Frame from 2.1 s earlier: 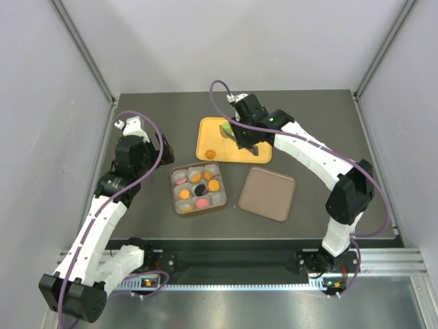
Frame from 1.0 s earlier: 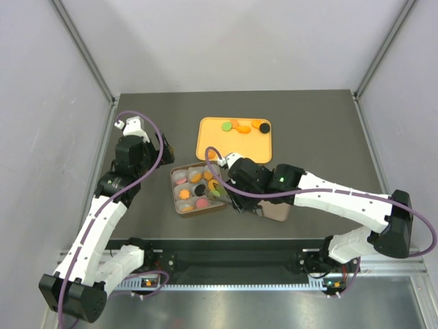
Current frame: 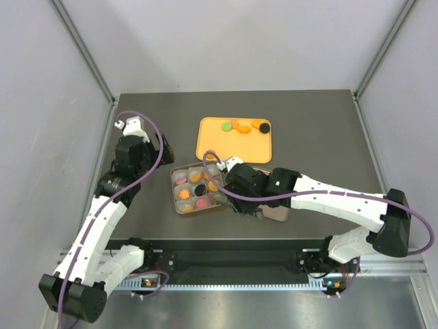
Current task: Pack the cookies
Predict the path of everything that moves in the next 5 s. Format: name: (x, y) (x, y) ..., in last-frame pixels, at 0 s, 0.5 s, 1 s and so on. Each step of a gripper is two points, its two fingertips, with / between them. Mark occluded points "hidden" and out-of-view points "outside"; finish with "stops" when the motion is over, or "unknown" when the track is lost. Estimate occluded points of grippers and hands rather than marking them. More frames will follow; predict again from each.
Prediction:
metal tongs: (237, 206) (247, 190) (289, 150) (312, 151) stops
square bronze tin lid: (267, 194) (267, 194) (267, 194) (267, 194) (267, 194) (267, 194) (267, 194) (266, 189) (261, 175) (255, 174) (246, 175)
robot's left gripper: (147, 155)/(171, 149) (147, 155)/(171, 149) (149, 155)/(173, 149) (152, 156)/(176, 150) (154, 156)/(177, 150) (155, 156)/(178, 151) (163, 161)/(185, 156) (171, 165)/(191, 160) (194, 174)/(214, 173) (210, 166)/(227, 163) (221, 164)/(232, 162)
robot's right gripper: (236, 209)/(244, 203) (237, 201)/(246, 194) (289, 145)/(300, 145) (305, 155)/(317, 158) (305, 153)/(324, 159) (278, 171)/(296, 173) (285, 193)/(299, 196) (288, 195)/(294, 196) (289, 176)/(290, 176) (283, 169)/(284, 169) (271, 170)/(271, 170)

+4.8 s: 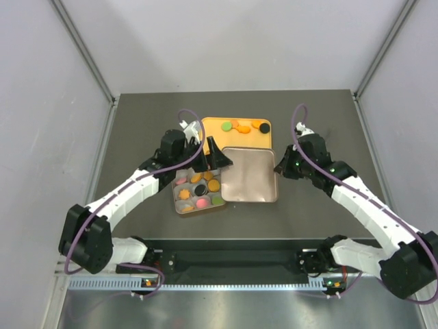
green round cookie: (217, 200) (217, 200) (217, 200) hidden hidden hidden (217, 200) (217, 200) (223, 201) (228, 201) (231, 202)
square bronze tin lid: (249, 175) (240, 174) (232, 159) (232, 160) (233, 158) (233, 154) (231, 152) (225, 152) (224, 159) (226, 162) (224, 163)
square tin with cookies in paper cups: (198, 188) (198, 188) (198, 188) (198, 188) (198, 188) (198, 188) (198, 188) (198, 188) (205, 187) (212, 186) (215, 186)
robot's left gripper: (217, 165)/(232, 162) (225, 163)/(227, 162) (217, 149)/(219, 148) (217, 152)/(219, 151) (216, 149)/(218, 148) (194, 143)/(209, 132) (150, 152)/(161, 140) (157, 185)/(164, 177) (172, 186)/(177, 180) (180, 185)/(187, 178) (162, 174)/(174, 159)
robot's right gripper: (275, 170)/(275, 170) (262, 169)/(270, 170) (232, 184)/(252, 168) (226, 192)/(237, 173) (232, 174)/(236, 169) (234, 168)/(235, 167) (233, 156)/(234, 155) (231, 155)/(231, 154) (233, 158)/(233, 158) (236, 163)/(237, 163) (235, 162)/(235, 162)

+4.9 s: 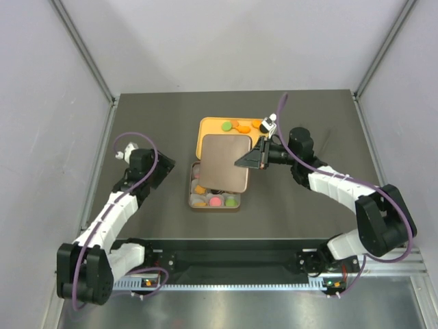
square bronze tin lid: (225, 163) (217, 167) (210, 171) (209, 176) (210, 179) (213, 180) (214, 180) stops
robot's left gripper: (163, 176)/(174, 162) (160, 167)/(175, 152) (170, 168)/(185, 157) (175, 173)/(191, 163) (178, 177)/(193, 167) (181, 180)/(197, 170) (183, 182)/(199, 173) (184, 182)/(199, 173) (186, 183)/(202, 174) (189, 185)/(205, 176) (191, 186)/(207, 177)
robot's right gripper: (235, 162)/(236, 162) (228, 165)/(229, 165) (221, 169)/(221, 169) (219, 172)/(219, 173) (221, 176)/(222, 176) (224, 177)/(224, 177) (225, 177)/(226, 177) (230, 175)/(230, 177) (237, 175)/(238, 177) (242, 177)/(243, 179) (245, 175)/(253, 180)

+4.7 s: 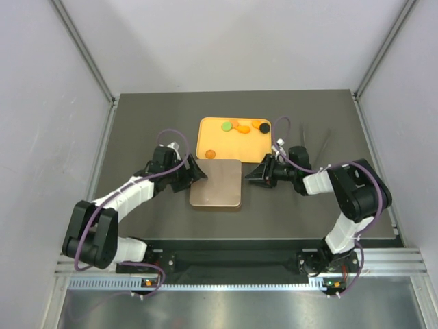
robot's left gripper: (190, 185)/(206, 177) (192, 183)/(208, 175) (193, 180)/(210, 172) (193, 179)/(210, 171) (195, 178)/(213, 171) (195, 179)/(214, 174) (195, 180)/(214, 175) (196, 179)/(215, 174) (195, 180)/(215, 175) (195, 183)/(213, 177) (194, 186)/(213, 180)
robot's right gripper: (245, 177)/(249, 181) (241, 174)/(251, 178) (237, 175)/(249, 177) (237, 175)/(248, 176) (235, 176)/(246, 177) stops

